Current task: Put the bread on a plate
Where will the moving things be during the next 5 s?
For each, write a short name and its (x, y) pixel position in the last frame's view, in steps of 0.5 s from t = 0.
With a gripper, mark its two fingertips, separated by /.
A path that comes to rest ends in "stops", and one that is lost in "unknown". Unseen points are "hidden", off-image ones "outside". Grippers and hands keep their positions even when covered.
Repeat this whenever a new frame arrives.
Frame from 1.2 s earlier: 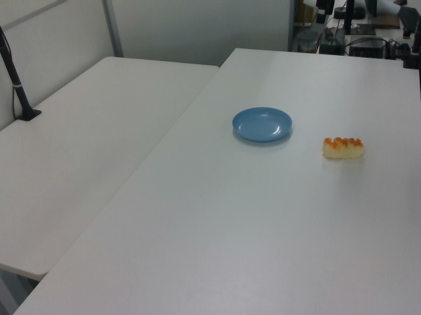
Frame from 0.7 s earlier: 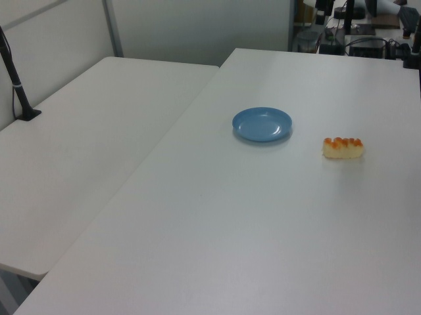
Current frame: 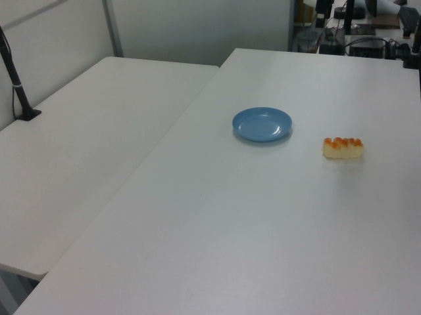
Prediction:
golden bread roll: (343, 148) (343, 148) (343, 148) (343, 148) (343, 148) (343, 148) (343, 148) (343, 148) (342, 147) (340, 141) (317, 98)
gripper: (326, 19)/(320, 28) (326, 20)/(321, 29) (326, 23)/(322, 32) (329, 26)/(326, 35) (356, 34)/(359, 43) (354, 81)/(356, 92) (348, 112)/(348, 126) (336, 140)/(334, 158) (337, 139)/(335, 157) (335, 142)/(334, 148) (312, 96)/(310, 101)

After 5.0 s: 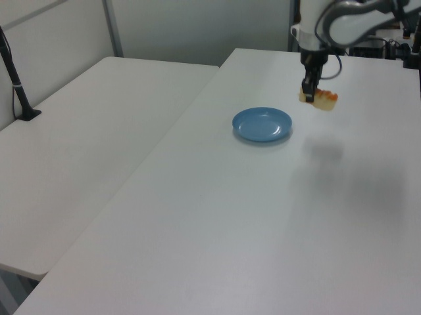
golden bread roll: (318, 98) (288, 89) (273, 101) (264, 116) (260, 121) stops
gripper: (313, 98)/(310, 103) (283, 87)/(280, 91) (269, 98)/(265, 102) (260, 112)/(256, 116) (264, 110)/(252, 119) (266, 90)/(252, 100) (323, 25)/(309, 37) (352, 4)/(343, 14) (329, 17)/(325, 28) (319, 27)/(313, 38) (318, 28)/(312, 39)

